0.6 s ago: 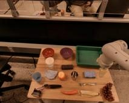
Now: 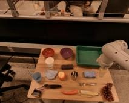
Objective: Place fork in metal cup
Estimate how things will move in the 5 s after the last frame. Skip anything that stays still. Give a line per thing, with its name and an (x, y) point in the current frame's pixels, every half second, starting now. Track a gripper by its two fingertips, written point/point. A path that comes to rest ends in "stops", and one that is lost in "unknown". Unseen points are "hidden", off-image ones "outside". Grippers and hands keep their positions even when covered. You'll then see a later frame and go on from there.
robot's right gripper: (101, 75)/(97, 60) (101, 75)/(97, 60) (101, 75)/(97, 60) (101, 78)/(97, 63) (100, 83)/(96, 68) (98, 88)/(93, 73) (95, 90)/(91, 74) (92, 91)/(87, 76) (91, 89)/(87, 74) (91, 87)/(87, 73) (91, 88)/(88, 74)

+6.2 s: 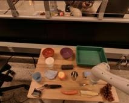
silver fork: (88, 84) (88, 84) (88, 84) (88, 83) (88, 83) (88, 83) (88, 82) (88, 82) (86, 81) (85, 80) (84, 80)
robot's right gripper: (90, 88)/(87, 77) (89, 88)/(86, 78) (88, 86)/(86, 80) (88, 83)/(87, 82) (88, 83)/(88, 81) (89, 82)/(88, 81) (89, 82)/(88, 81) (88, 81)/(87, 79) (87, 78)/(87, 77) (85, 77)/(85, 76) (83, 76)/(83, 75)

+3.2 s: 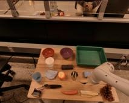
silver fork: (88, 82) (87, 81) (86, 81) (85, 80) (84, 79) (83, 79) (81, 78) (80, 77) (79, 77) (78, 76) (77, 75)
robot's right gripper: (89, 81)/(88, 80) (87, 79)/(87, 78) (86, 77)/(86, 76) (84, 76)/(84, 75) (83, 76)/(83, 75) (82, 75)/(81, 74) (80, 74)/(80, 73) (79, 73)/(78, 72) (77, 73)/(77, 73) (76, 73)/(75, 73) (76, 73)/(75, 72)

